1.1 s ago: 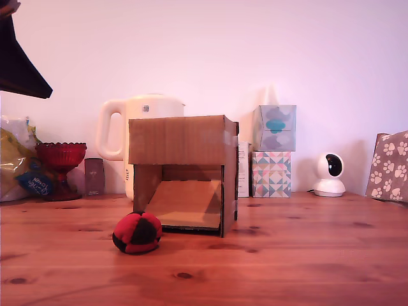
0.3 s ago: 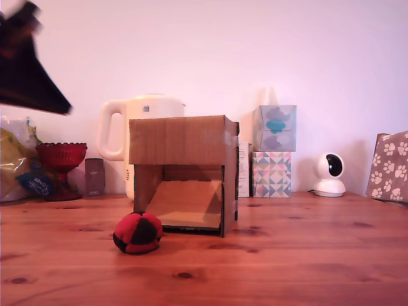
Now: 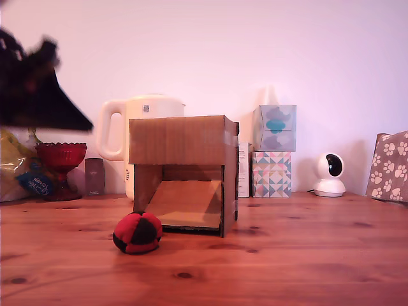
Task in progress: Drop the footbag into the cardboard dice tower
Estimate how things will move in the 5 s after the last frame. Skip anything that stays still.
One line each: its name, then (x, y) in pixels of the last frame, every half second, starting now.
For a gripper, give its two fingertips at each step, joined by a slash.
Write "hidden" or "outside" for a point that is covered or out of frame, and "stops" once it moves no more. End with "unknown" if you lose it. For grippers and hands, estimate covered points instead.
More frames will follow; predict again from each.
red and black footbag: (137, 233) (137, 233) (137, 233) (137, 232) (136, 231) (140, 180) (144, 116) (149, 52) (174, 94) (177, 141) (164, 193)
gripper: (94, 127)/(94, 127) (111, 186)/(111, 186) (114, 201)/(137, 200) (119, 221)/(152, 226) (136, 235)/(156, 238) (132, 209)/(139, 209) (126, 88)/(133, 84) (151, 50)/(158, 47) (190, 93)/(197, 90) (184, 108)/(202, 102) (176, 94)/(191, 86)

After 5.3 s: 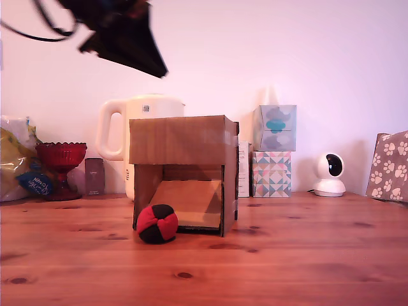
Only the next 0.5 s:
gripper: (167, 73)/(169, 72) (124, 112)/(124, 112)

